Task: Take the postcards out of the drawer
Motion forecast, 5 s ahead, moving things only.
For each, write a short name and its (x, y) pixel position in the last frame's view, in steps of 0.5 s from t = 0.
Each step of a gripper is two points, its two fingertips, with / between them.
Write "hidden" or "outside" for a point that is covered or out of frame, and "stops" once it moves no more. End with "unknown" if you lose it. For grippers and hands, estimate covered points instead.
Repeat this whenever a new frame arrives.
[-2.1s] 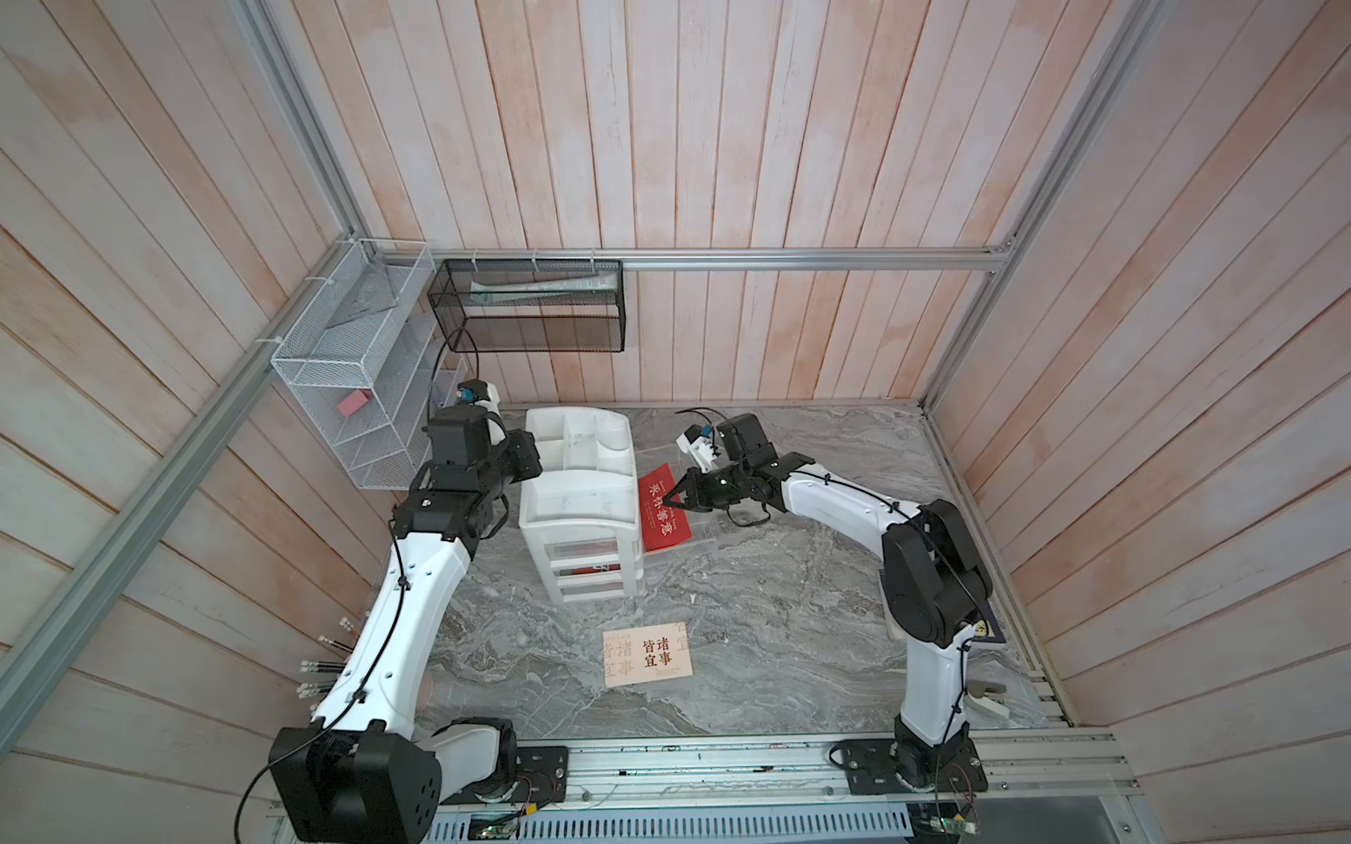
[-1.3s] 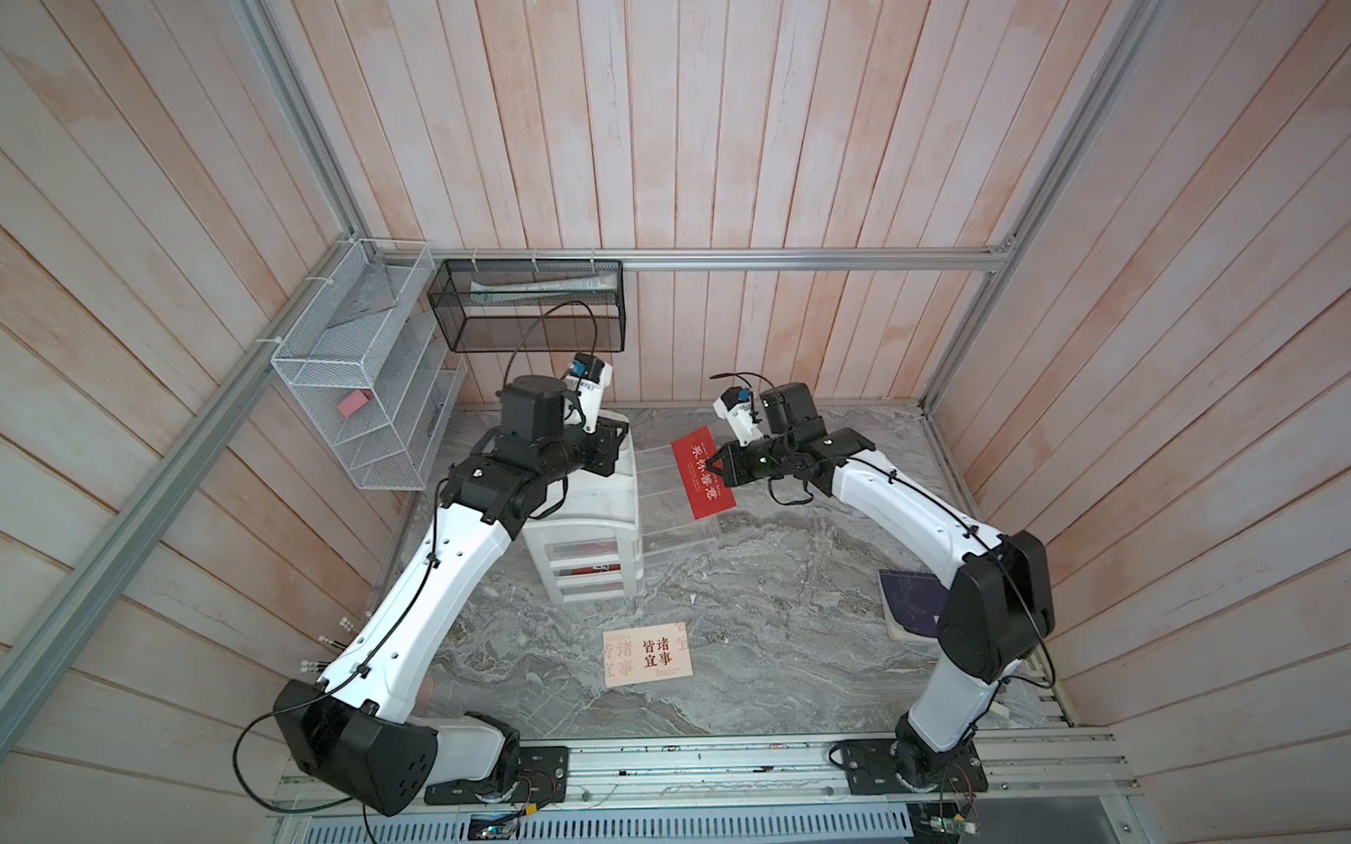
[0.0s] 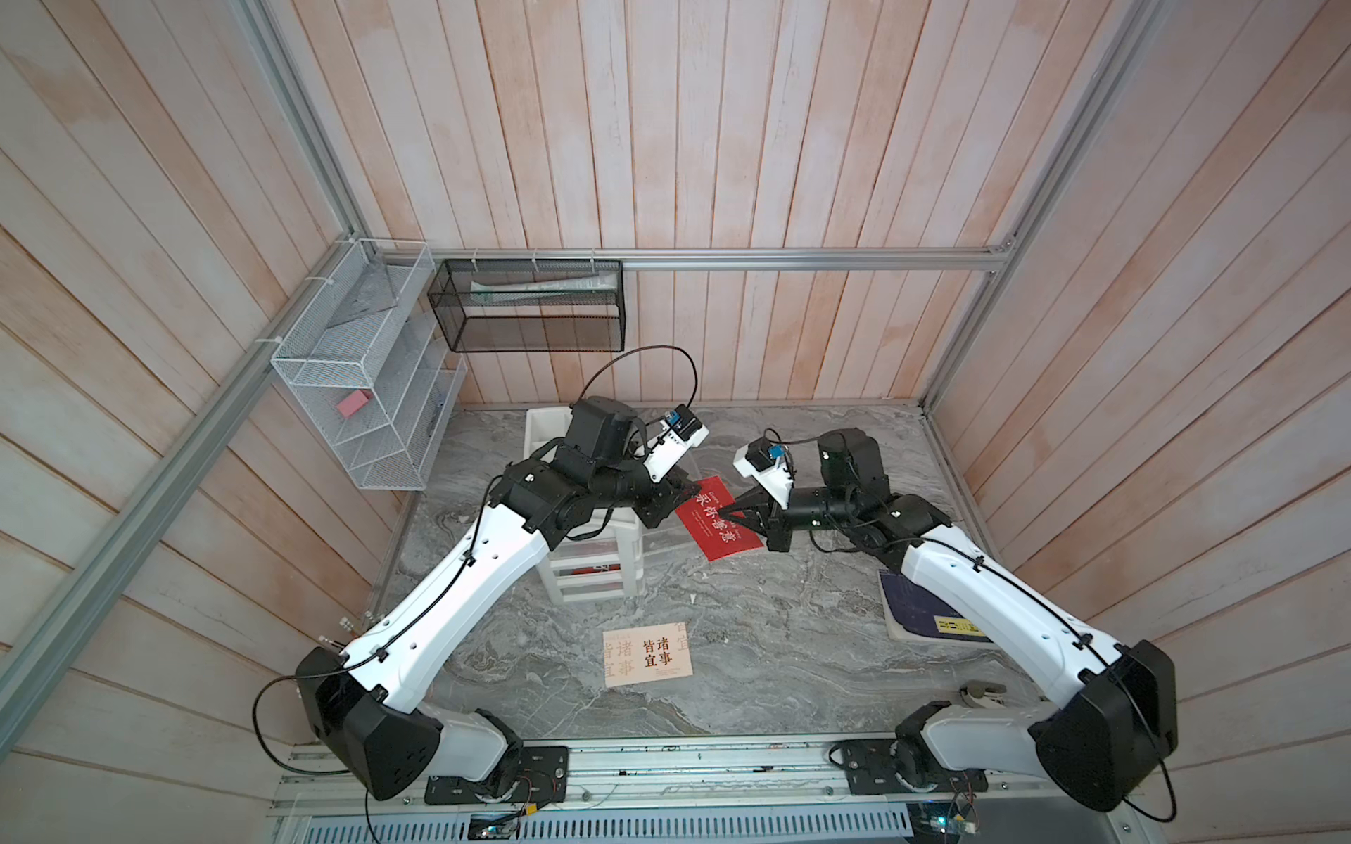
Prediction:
red postcard: (718, 519) (718, 521) (718, 520) (713, 515) (703, 497) (701, 459) (715, 443) (720, 444) (725, 445) (738, 475) (755, 519)
robot's left gripper: (687, 477)/(698, 490) (692, 489)/(701, 503) (697, 504)/(701, 511) (699, 509)/(699, 509) (692, 493)/(692, 493) (682, 447)/(682, 447) (697, 441)/(697, 441) (700, 444)/(700, 444) (695, 441)/(700, 444) (668, 435)/(680, 438) (594, 418)/(608, 419)
robot's right gripper: (720, 512)/(720, 511) (718, 516)/(718, 515) (717, 517)/(718, 517) (716, 515)/(717, 512) (737, 493)/(747, 477) (746, 470)/(755, 459) (741, 456)/(741, 450) (742, 458)/(740, 455) (740, 458)/(740, 458) (764, 449)/(764, 449) (796, 476)/(796, 476)

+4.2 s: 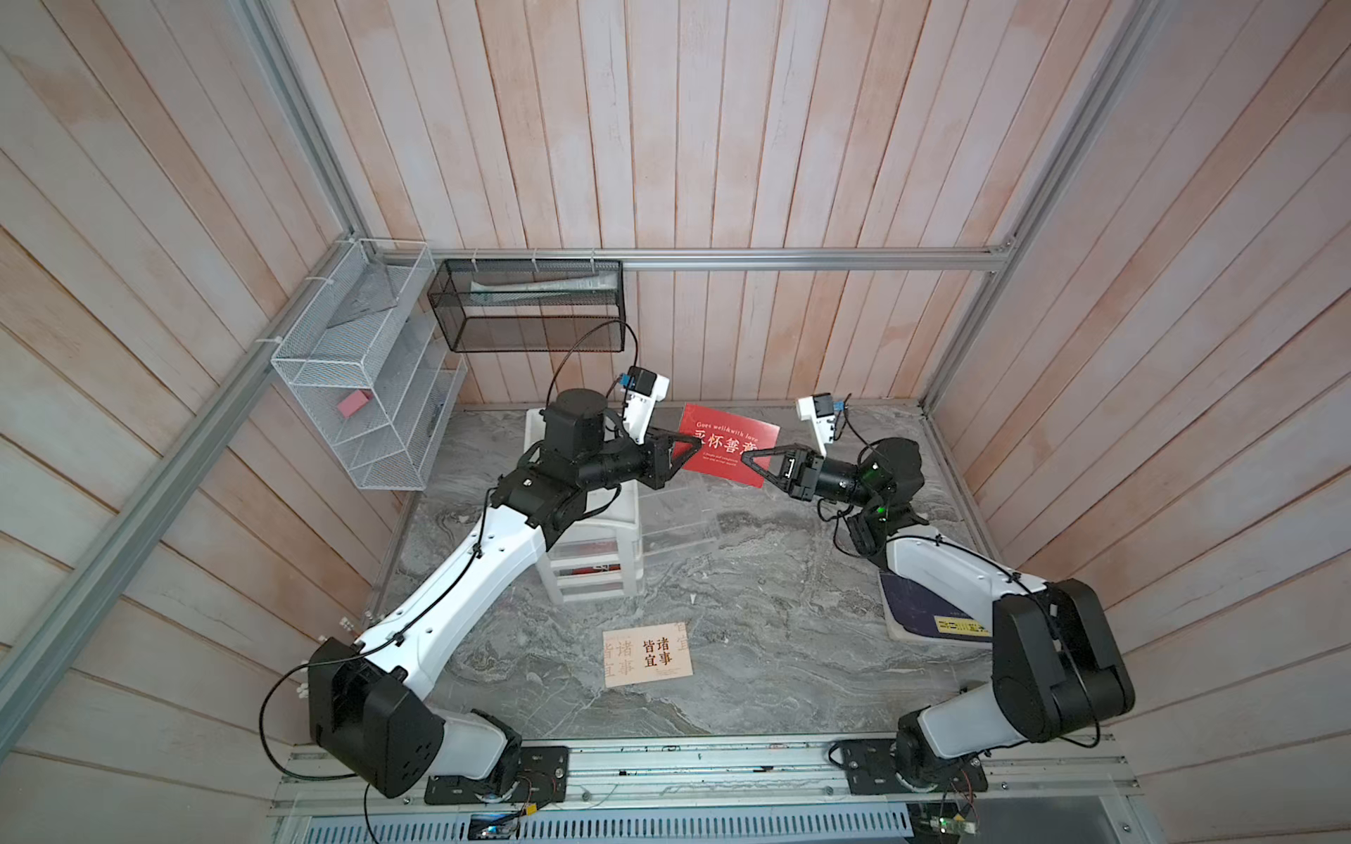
red postcard: (726, 445) (744, 490) (761, 534) (779, 578) (747, 615) (718, 649) (708, 645) (702, 641) (704, 648) stops
beige postcard: (646, 654) (646, 654) (646, 654) (646, 654) (641, 655) (635, 657) (625, 658) stops
robot's left gripper: (691, 440)/(700, 443) (648, 426)/(661, 429) (571, 422)/(585, 422) (550, 428)/(566, 427) (555, 433)/(570, 433) stops
robot's right gripper: (743, 456)/(743, 455) (777, 450)/(777, 450) (798, 506)/(798, 506) (795, 583)/(796, 583) (757, 645)/(757, 645) (736, 651)/(736, 651) (717, 649)/(718, 649) (719, 644)/(720, 644) (722, 650)/(723, 650) (722, 653)/(727, 654) (724, 654)/(733, 657)

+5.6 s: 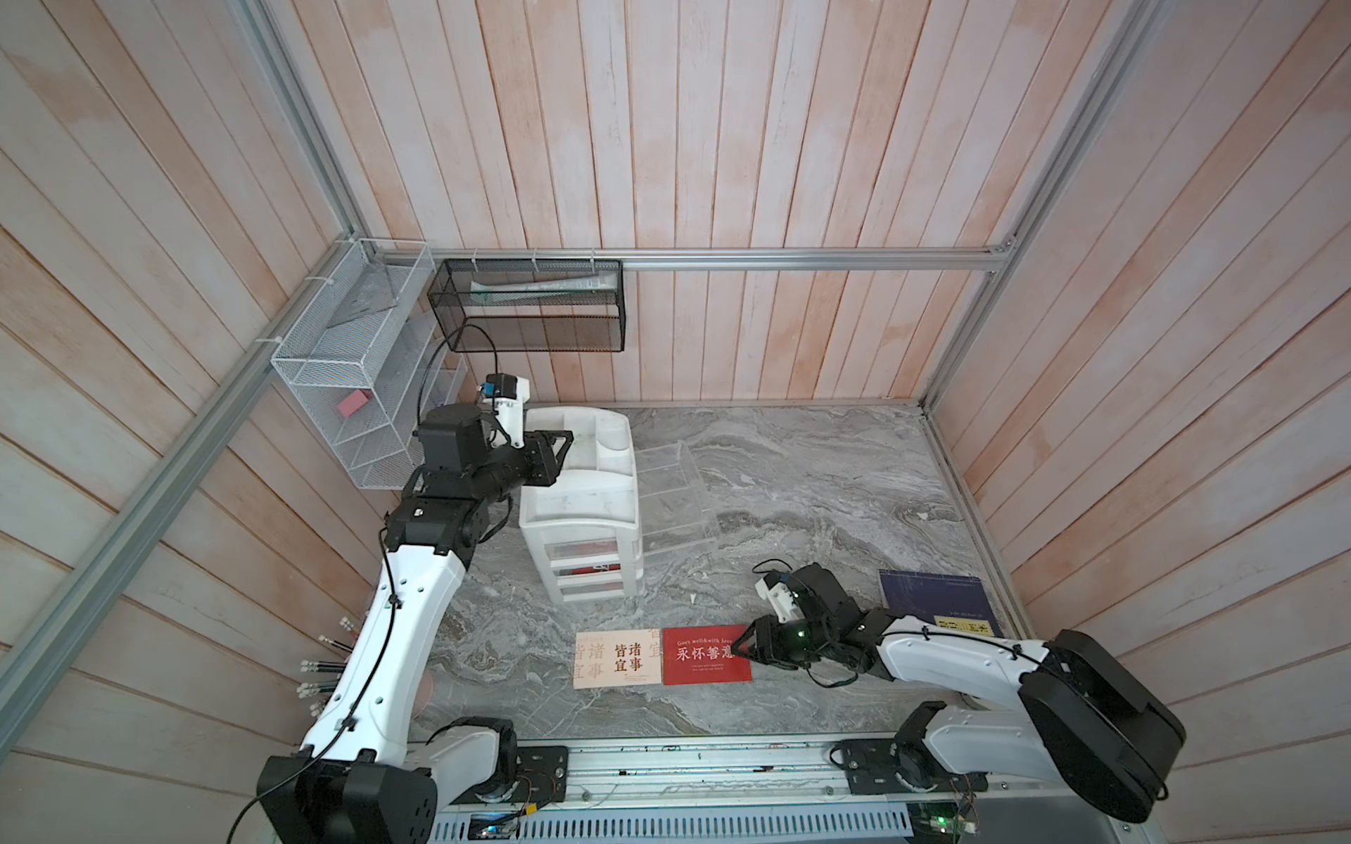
clear plastic drawer: (671, 496) (671, 496) (671, 496) (671, 496) (671, 496) (666, 504) (638, 507) (618, 500) (602, 494) stops
robot's left gripper: (556, 436)/(571, 436) (539, 445)/(555, 444) (524, 458)/(541, 456) (523, 462)/(535, 461) (527, 463)/(534, 463) (530, 463)/(533, 462) (533, 461)/(536, 460) (545, 450)/(548, 449) stops
robot's right gripper: (733, 649)/(748, 653) (748, 620)/(765, 626) (755, 545)/(770, 551) (753, 511)/(767, 516) (736, 499)/(749, 503) (707, 513)/(719, 516) (680, 519)/(691, 521) (663, 504)/(673, 506) (649, 485)/(659, 488) (664, 518)/(673, 523) (661, 513)/(669, 520)

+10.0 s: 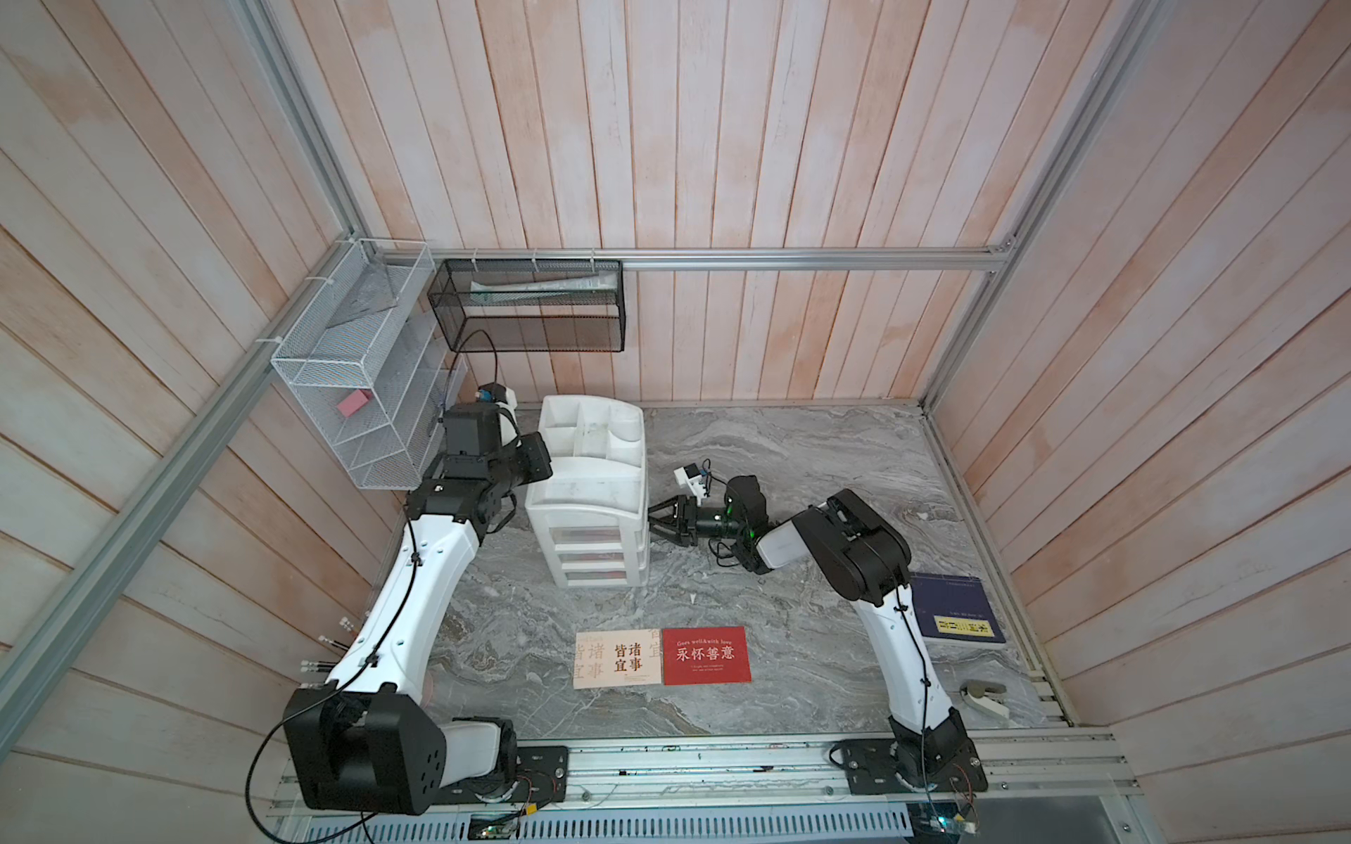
robot's right gripper: (640, 515)/(644, 526) (642, 517)/(645, 527) (646, 518)/(649, 528) (657, 517)/(659, 527) (657, 520)/(660, 527) (670, 508)/(672, 513) (661, 520)/(666, 529) (652, 515)/(657, 522) stops

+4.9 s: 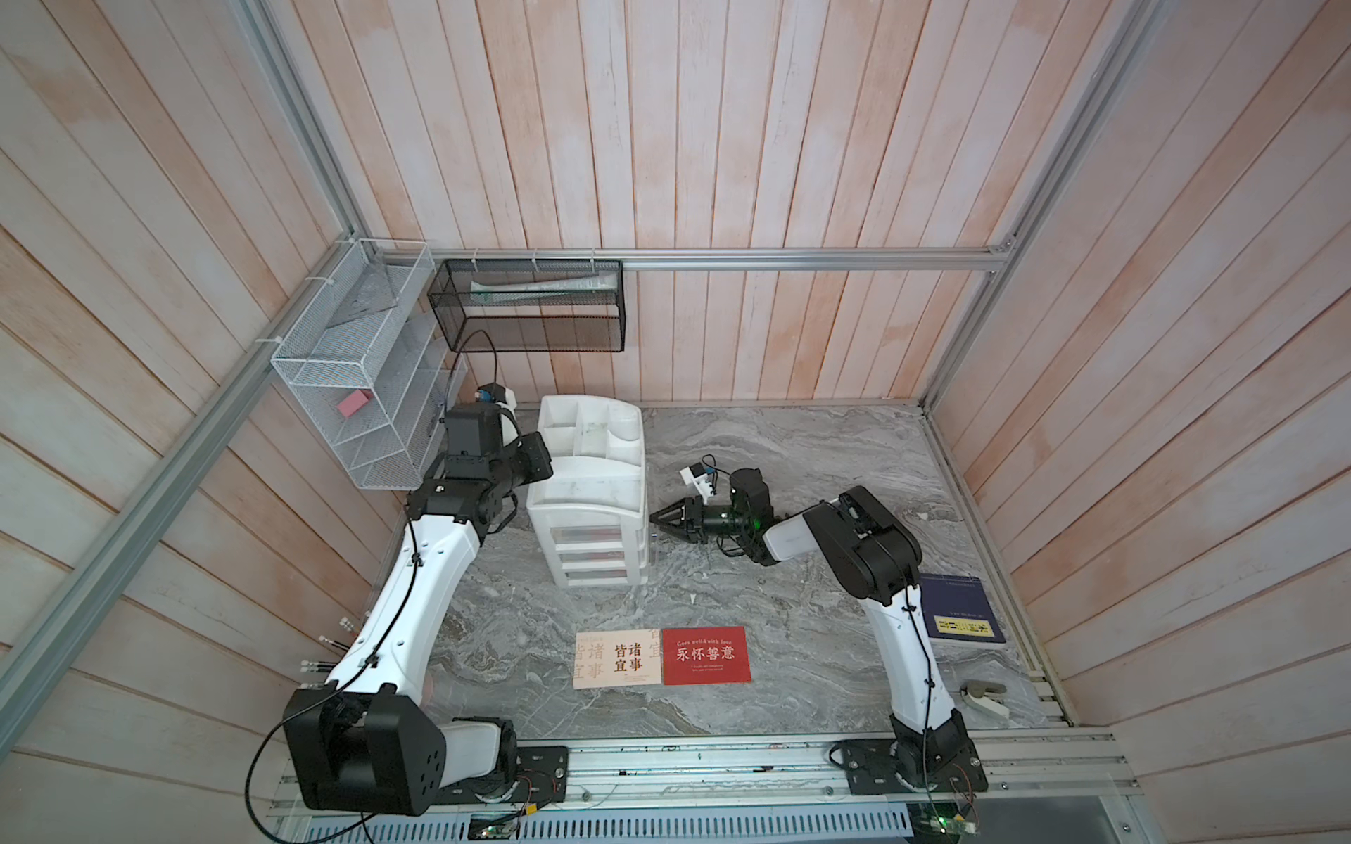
clear plastic drawer: (599, 517) (625, 519) (644, 519) (660, 518) stops
robot's right gripper: (650, 519)/(654, 525) (668, 520)/(672, 525) (692, 517)/(696, 523) (700, 520)/(704, 526) (713, 504)/(718, 509) (708, 487)/(716, 491) (665, 482)/(679, 484) (657, 516)/(676, 519) (659, 522)/(681, 525) stops

